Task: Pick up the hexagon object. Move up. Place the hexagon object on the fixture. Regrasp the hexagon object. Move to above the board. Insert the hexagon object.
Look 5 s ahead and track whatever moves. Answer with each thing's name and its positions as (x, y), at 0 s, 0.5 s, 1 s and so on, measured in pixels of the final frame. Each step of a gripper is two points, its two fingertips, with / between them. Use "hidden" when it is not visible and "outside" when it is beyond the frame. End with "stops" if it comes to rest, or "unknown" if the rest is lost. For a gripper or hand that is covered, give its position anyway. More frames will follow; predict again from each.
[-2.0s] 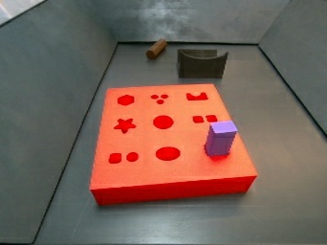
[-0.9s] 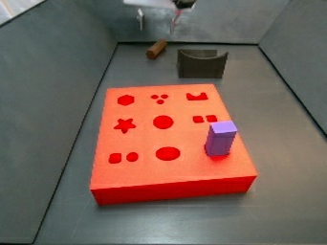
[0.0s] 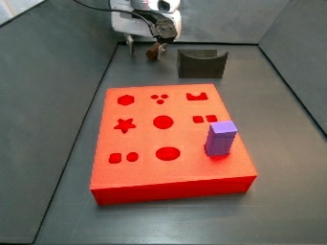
brown hexagonal peg: (156, 49) (156, 49) (150, 48) (150, 48) (150, 43) (150, 29) (148, 12) (146, 0) hidden (176, 2) (190, 3)
gripper: (159, 59)/(135, 54) (158, 58)/(135, 54) (152, 57)/(141, 55) (153, 57)/(142, 55) (153, 53)/(142, 51) (152, 39)/(141, 37) (153, 21)/(140, 19) outside (165, 0)/(151, 1) (183, 5)/(168, 7) (199, 8)/(183, 10)

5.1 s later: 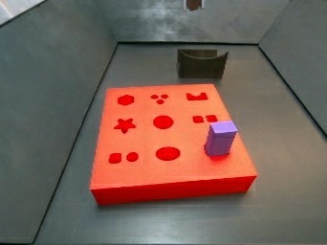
brown hexagonal peg: (193, 3) (205, 3) (204, 7) (203, 15) (202, 29) (201, 46) (201, 52) (202, 54) stops
gripper: (202, 8)/(186, 11) (215, 7)/(199, 9) (216, 7)/(200, 8) (217, 7)/(201, 8) (213, 32)/(199, 32) (213, 49)/(199, 48) (219, 52)/(192, 51) (226, 34)/(193, 33) (231, 9)/(195, 8) (235, 2)/outside (234, 3)/outside

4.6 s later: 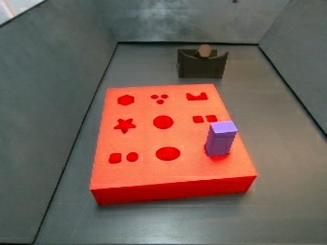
gripper: (235, 2)/outside (233, 3)/outside (232, 2)/outside outside outside outside (224, 1)/outside (218, 27)/(186, 27) (216, 46)/(186, 47) (216, 54)/(187, 55) (209, 51)/(195, 52)

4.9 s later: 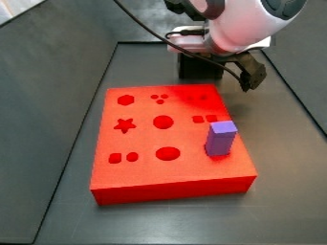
brown hexagonal peg: hidden hidden (205, 9) hidden hidden hidden hidden hidden hidden (127, 25) (119, 44)
gripper: (208, 54)/(195, 54) (211, 36)/(197, 37) (214, 11)/(199, 11) outside outside outside outside outside outside (140, 21)/(114, 17) (131, 38)/(107, 35)

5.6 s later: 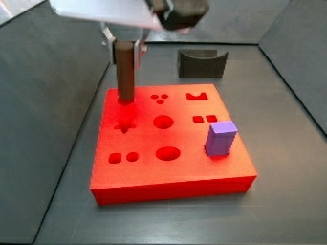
brown hexagonal peg: (125, 72) (127, 77) (127, 76) (133, 74) (130, 75) (126, 76) (125, 78) (128, 75) (128, 75) (126, 77) (125, 79)
gripper: (138, 68)/(118, 65) (139, 73)/(119, 69) (141, 73)/(122, 68) (145, 72)/(127, 67) (140, 72)/(121, 68) (139, 71)/(120, 67) (137, 76)/(117, 73) (141, 71)/(121, 68) (139, 73)/(119, 71) (139, 72)/(119, 69) (134, 75)/(115, 70)

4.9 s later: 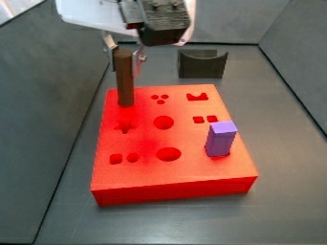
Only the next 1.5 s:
brown hexagonal peg: (125, 78) (129, 82) (130, 86) (127, 91)
purple rectangular block: (221, 139) (225, 142) stops
gripper: (137, 75)/(117, 71) (136, 75)/(117, 70) (145, 82)/(127, 77) (136, 90)/(119, 85)

